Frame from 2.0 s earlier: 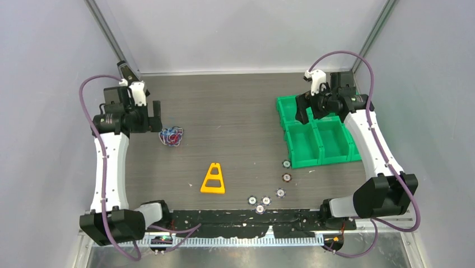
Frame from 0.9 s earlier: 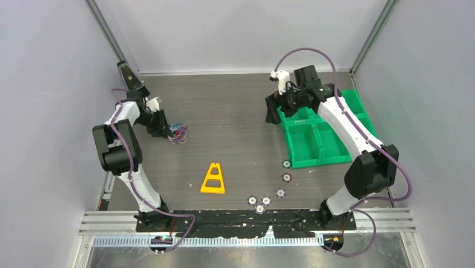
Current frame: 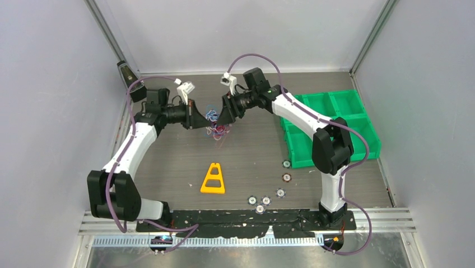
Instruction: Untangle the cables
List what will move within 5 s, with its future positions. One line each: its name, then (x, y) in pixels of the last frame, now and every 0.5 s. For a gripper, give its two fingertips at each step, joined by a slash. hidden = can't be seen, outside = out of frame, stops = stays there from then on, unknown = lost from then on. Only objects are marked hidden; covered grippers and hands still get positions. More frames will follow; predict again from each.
black cable: (216, 125) (215, 117) (208, 113) (212, 118) (214, 123) (212, 126) (213, 127) (212, 126) (212, 123) (220, 124) (219, 125)
red cable: (218, 130) (217, 121) (207, 118) (211, 125) (222, 128) (224, 131) (225, 135) (224, 130) (223, 124) (222, 130) (220, 130)
white cable: (216, 127) (209, 119) (196, 117) (191, 119) (200, 117) (203, 132) (203, 145) (207, 142) (216, 136) (228, 125) (227, 129)
blue cable: (214, 119) (221, 112) (231, 108) (242, 105) (237, 102) (226, 120) (219, 134) (212, 126) (196, 110) (169, 99) (180, 100)
purple cable: (219, 130) (224, 117) (235, 107) (248, 102) (240, 99) (228, 120) (228, 135) (238, 129) (248, 117) (257, 115) (247, 127)
robot's left gripper: (210, 123)/(211, 123) (188, 118)/(189, 118) (174, 120)/(175, 120) (152, 128)/(152, 128) (180, 105)/(180, 105) (169, 126)/(184, 125) (209, 132)/(220, 132) (216, 137)/(217, 137) (163, 110)/(163, 110) (116, 83)/(117, 83) (128, 63)/(129, 63)
robot's right gripper: (217, 125)/(221, 121) (238, 110)/(239, 110) (243, 103)/(243, 103) (271, 93)/(271, 93) (243, 84)/(244, 84) (247, 111)/(259, 105) (234, 128)/(243, 125) (228, 139)/(229, 139) (259, 110)/(259, 110) (271, 114)/(271, 114) (266, 115)/(266, 115)

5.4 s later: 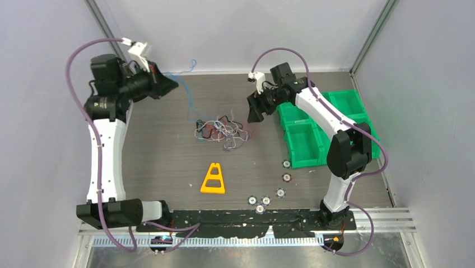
black cable: (217, 125) (217, 125) (217, 125) (217, 125) (217, 125) (215, 108) (199, 72) (203, 66) (197, 60) (183, 49) (170, 37)
blue cable: (191, 102) (193, 122) (194, 141) (194, 155) stops
robot's left gripper: (177, 83)/(177, 83) (177, 134)/(187, 140) (188, 118)/(197, 119) (198, 112)/(205, 113) (198, 134)/(210, 132) (201, 114)/(201, 114) (188, 38)/(189, 39) (195, 44)/(195, 44) (194, 33)/(195, 33) (174, 22)/(175, 22) outside
robot's right gripper: (250, 121)/(258, 112) (251, 122)/(260, 113) (252, 123)/(261, 114) (255, 120)/(265, 113) (256, 120)/(266, 113) (254, 114)/(263, 107) (229, 91)/(239, 78) (202, 94)/(210, 75) (203, 109)/(210, 99) (215, 123)/(216, 122) (234, 128)/(234, 128)

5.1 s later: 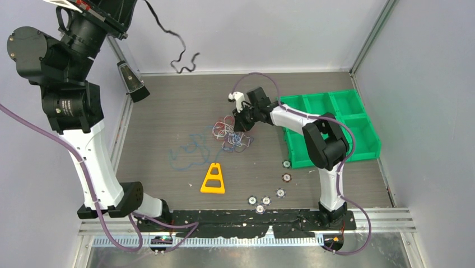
black cable: (168, 36) (170, 65) (184, 72) (200, 75) (215, 79) (281, 61) (293, 63) (332, 64) (349, 73) (353, 93) (348, 102)
robot's left gripper: outside (156, 22)/(156, 22) (191, 44)/(191, 44) (199, 49)/(199, 49) (187, 67)/(188, 67) (201, 92)/(213, 92) (205, 75)/(220, 84) (213, 76)/(228, 85) (216, 75)/(230, 83) (216, 75)/(230, 83) (214, 80)/(229, 88)
robot's right gripper: (235, 131)/(235, 130) (230, 128)/(238, 115) (224, 100)/(232, 83) (210, 90)/(215, 81) (224, 74)/(224, 74) (271, 43)/(272, 43) (309, 42)/(310, 42) (350, 43)/(351, 43) (364, 52)/(364, 52) (368, 90)/(369, 90) (349, 98)/(349, 98)

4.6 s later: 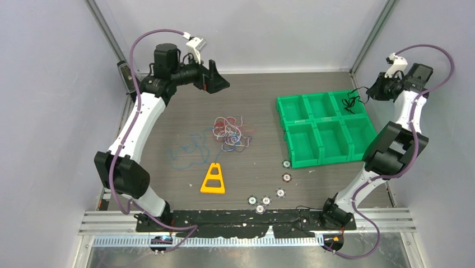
black cable: (353, 100) (346, 103) stops
red cable: (226, 127) (226, 127) (226, 127) (226, 127) (226, 127) (226, 127) (226, 128) (225, 126) (216, 110) (201, 94) (205, 105)
blue cable: (195, 151) (195, 151) (195, 151) (195, 151) (195, 151) (195, 151) (195, 151) (196, 150) (199, 146) (209, 133) (213, 136)
robot's left gripper: (216, 76)/(230, 84) (213, 82)/(228, 89) (213, 87)/(228, 94) (207, 94)/(223, 100) (209, 120)/(216, 119) (210, 117)/(219, 116) (218, 124)/(227, 120) (224, 122)/(225, 122) (211, 94)/(211, 94) (199, 82)/(199, 82) (206, 95)/(206, 95)
robot's right gripper: (366, 93)/(367, 93) (345, 103)/(345, 102) (349, 111)/(358, 109) (336, 84)/(354, 78) (257, 112)/(266, 107) (232, 130)/(241, 126) (235, 134)/(238, 132) (237, 135)/(240, 134) (239, 138)/(242, 136) (239, 140)/(247, 133) (225, 100)/(231, 90)

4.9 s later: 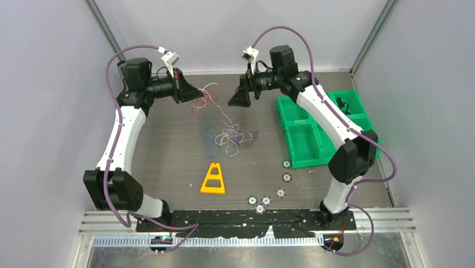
red cable: (204, 104) (209, 108) (211, 108) (215, 101) (216, 97) (217, 100) (218, 104) (220, 108) (219, 97) (213, 85) (199, 67)
robot's left gripper: (204, 93)/(204, 93) (210, 97)/(211, 98) (205, 98)/(205, 99) (182, 110)/(189, 116) (197, 89)/(210, 104) (208, 77)/(218, 89) (208, 81)/(220, 87) (218, 89)/(218, 89) (212, 74)/(212, 74) (210, 58)/(210, 58) (175, 9)/(175, 10)
robot's right gripper: (228, 104)/(235, 93) (216, 100)/(218, 97) (223, 100)/(223, 100) (228, 69)/(228, 69) (215, 73)/(216, 72) (215, 82)/(216, 81) (217, 84)/(217, 83) (217, 86)/(219, 84) (238, 100)/(247, 91) (206, 103)/(211, 95) (217, 129)/(220, 125)

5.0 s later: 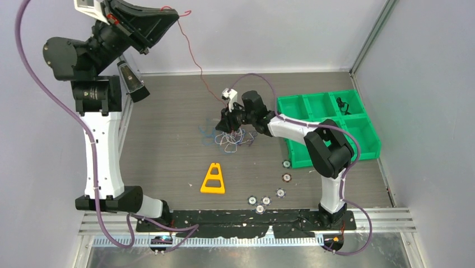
red cable: (199, 67) (192, 72) (195, 73) (197, 76) (206, 75) (215, 74) (222, 71) (223, 66) (266, 65) (323, 84) (324, 96)
blue cable: (216, 134) (217, 134) (217, 133) (217, 133) (217, 132) (216, 132) (216, 133) (215, 137) (210, 142) (204, 145) (203, 147)
robot's left gripper: (176, 11)/(176, 11) (175, 16)/(176, 16) (177, 19)/(177, 19) (172, 19)/(173, 19) (183, 77)/(183, 77) (197, 111)/(203, 115) (206, 97)/(217, 112) (225, 114)/(226, 115) (204, 131)/(205, 131) (193, 119)/(207, 124) (192, 117)/(206, 122)
robot's right gripper: (216, 128)/(220, 124) (219, 133)/(228, 120) (202, 96)/(210, 77) (199, 97)/(199, 97) (209, 55)/(209, 54) (199, 75)/(199, 75) (201, 46)/(201, 45) (203, 42)/(203, 41) (289, 22)/(289, 22) (330, 62)/(331, 62) (326, 77)/(327, 77)

